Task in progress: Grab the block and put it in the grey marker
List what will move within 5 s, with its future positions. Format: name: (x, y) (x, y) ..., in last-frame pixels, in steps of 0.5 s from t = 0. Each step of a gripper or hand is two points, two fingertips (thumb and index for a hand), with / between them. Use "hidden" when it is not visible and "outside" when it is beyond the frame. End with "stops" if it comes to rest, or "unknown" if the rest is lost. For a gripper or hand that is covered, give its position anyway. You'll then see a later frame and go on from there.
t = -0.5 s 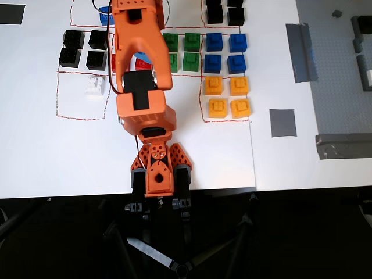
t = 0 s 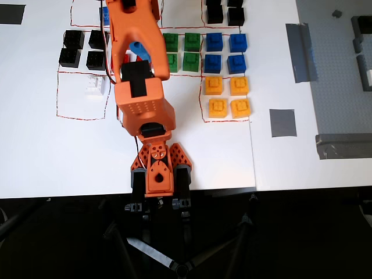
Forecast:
white block: (95, 85) (95, 85) (95, 85) (95, 85) hidden hidden hidden hidden hidden (112, 70) hidden
orange and blue robot gripper: (135, 52)/(151, 48) (107, 68)/(122, 58) (78, 84)/(93, 68) (67, 88)/(82, 69) (68, 89)/(83, 71) (78, 91)/(93, 74) (84, 92)/(98, 76) (88, 93)/(102, 78) (90, 91)/(101, 80) (105, 75)/(118, 65) (167, 76)/(181, 79)

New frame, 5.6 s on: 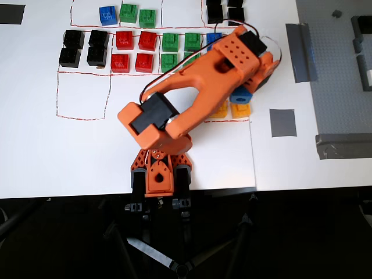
orange and blue robot gripper: (228, 88)/(238, 101) (273, 103)/(278, 118) (285, 108)/(290, 123) (289, 109)/(293, 126) (281, 99)/(288, 119) (247, 76)/(259, 91) (199, 45)/(217, 53) (163, 51)/(181, 52) (141, 52)/(159, 51) (138, 55)/(156, 52) (137, 56)/(154, 53)
human hand: outside outside outside outside outside outside (161, 3)/(144, 3) (138, 7)/(131, 16) outside outside outside

